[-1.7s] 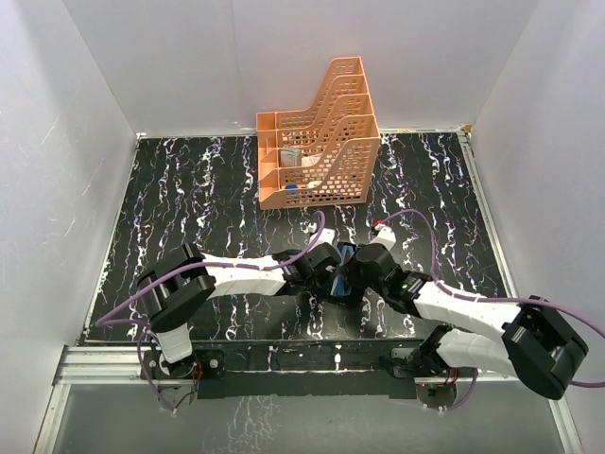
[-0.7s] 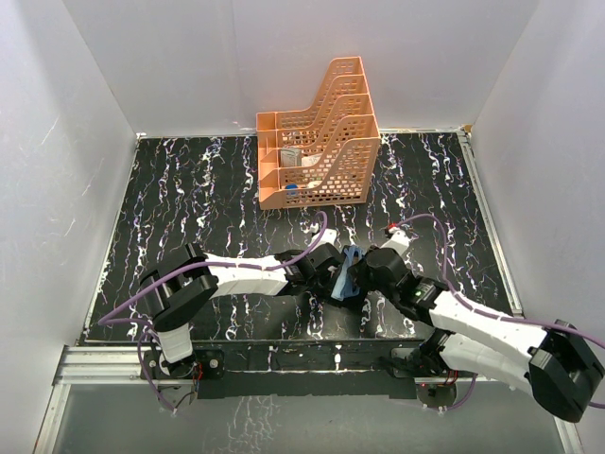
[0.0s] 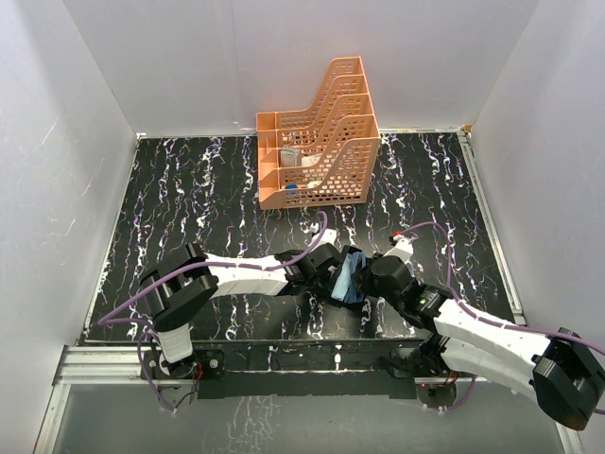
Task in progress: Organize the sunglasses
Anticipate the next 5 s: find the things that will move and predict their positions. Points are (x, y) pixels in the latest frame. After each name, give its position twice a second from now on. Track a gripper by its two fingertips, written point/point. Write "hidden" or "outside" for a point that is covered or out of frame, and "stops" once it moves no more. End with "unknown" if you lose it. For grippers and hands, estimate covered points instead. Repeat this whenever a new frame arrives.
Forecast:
robot's right gripper: (353, 275)/(355, 275) (351, 272)/(353, 273) (349, 269)/(351, 270) (347, 266)/(349, 266) (349, 270)/(350, 271) (344, 268)/(346, 269) (341, 268)/(343, 268) (346, 270)/(349, 271) (353, 274)/(355, 274) (351, 273)/(352, 274) (346, 268)/(347, 269)

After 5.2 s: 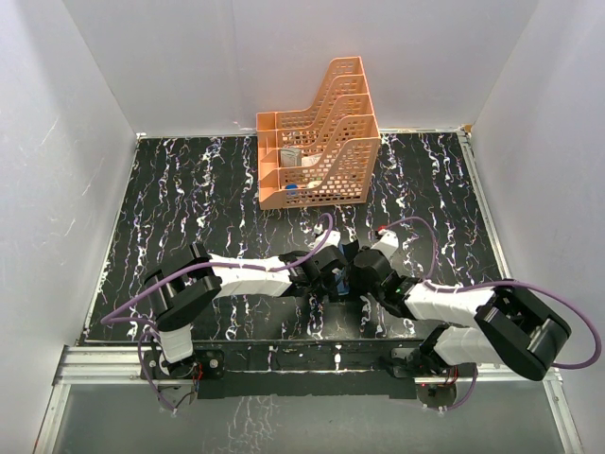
robot's left gripper: (325, 285)/(327, 285) (325, 284)/(327, 285) (316, 279)/(318, 279) (309, 267)/(311, 267) (313, 265)/(315, 265) (315, 265)/(317, 265) (315, 265)/(317, 265) (316, 266)/(318, 267) stops
robot's right gripper: (345, 267)/(346, 267) (345, 259)/(346, 259) (350, 263)/(352, 264) (348, 258)/(350, 258) (343, 254)/(344, 255) (348, 243)/(349, 243) (366, 255)/(368, 255) (368, 260)/(370, 261) (361, 262)/(363, 262) (342, 261)/(343, 262) (341, 265)/(343, 266)

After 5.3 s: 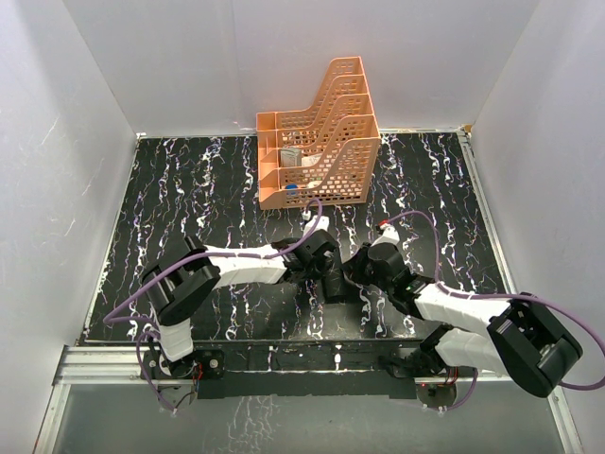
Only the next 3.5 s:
robot's left gripper: (316, 269)/(318, 269) (303, 263)/(305, 263) (300, 265)/(302, 265) (292, 260)/(300, 261) (278, 257)/(299, 258) (266, 254)/(293, 255) (253, 257)/(287, 256) (250, 258)/(284, 256)
robot's right gripper: (342, 265)/(343, 265) (334, 266)/(336, 266) (327, 264)/(328, 264) (321, 262)/(333, 262) (320, 260)/(344, 261) (324, 255)/(354, 256) (333, 251)/(365, 253) (337, 249)/(370, 252)

